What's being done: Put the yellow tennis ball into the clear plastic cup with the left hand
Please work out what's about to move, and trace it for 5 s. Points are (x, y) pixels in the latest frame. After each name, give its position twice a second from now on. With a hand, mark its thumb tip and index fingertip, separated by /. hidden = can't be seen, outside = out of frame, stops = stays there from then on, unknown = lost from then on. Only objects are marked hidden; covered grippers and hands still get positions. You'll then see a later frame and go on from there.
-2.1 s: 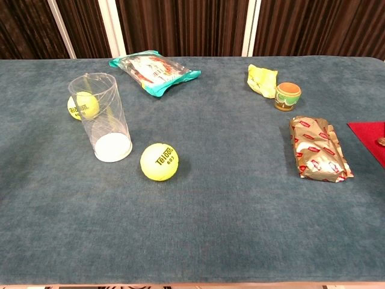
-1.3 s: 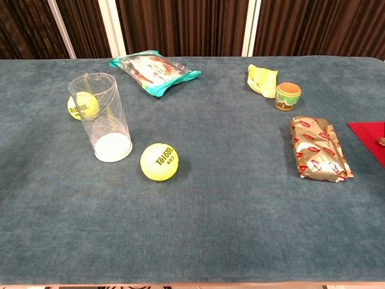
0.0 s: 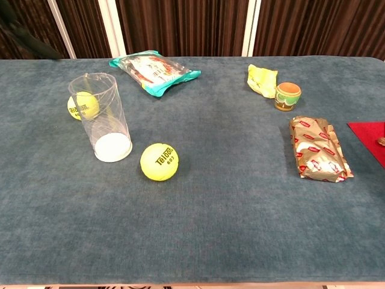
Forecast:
yellow tennis ball: (159, 162) (159, 162) (159, 162) (159, 162) (159, 162) (157, 162) (157, 155) (156, 111) (150, 40) (106, 36) (87, 70)
left robot hand: (61, 58)/(123, 0) (105, 123)/(180, 60) (118, 161)/(187, 108) (126, 179)/(185, 132) (138, 185)/(186, 148) (148, 182)/(180, 158) (155, 173)/(178, 155) (155, 130)/(178, 108) (151, 60)/(176, 33) (108, 57)/(134, 31) (84, 83)/(112, 57)

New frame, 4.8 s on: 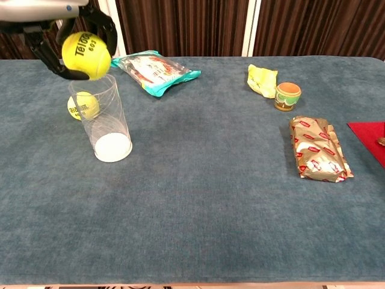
yellow tennis ball: (86, 56) (88, 98) (110, 136) stops
yellow tennis ball: (83, 106) (83, 106) (83, 106) (83, 106) (83, 106) (83, 106) (82, 107) (77, 110) (66, 83) (64, 39) (78, 29)
left robot hand: (88, 77)/(111, 55) (77, 95)/(112, 61) (68, 72)/(101, 33) (24, 77)/(55, 38) (46, 108)/(71, 72) (79, 117)/(103, 82) (78, 127)/(99, 93) (76, 128)/(93, 100) (69, 100)/(84, 77) (70, 59)/(87, 36) (83, 51)/(105, 26)

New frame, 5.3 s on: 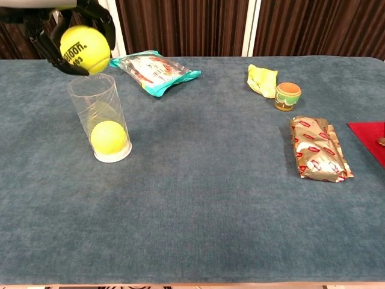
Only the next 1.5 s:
yellow tennis ball: (85, 51) (83, 78) (101, 111) (101, 110)
left robot hand: (88, 73)/(112, 49) (78, 90)/(111, 57) (73, 76)/(111, 36) outside

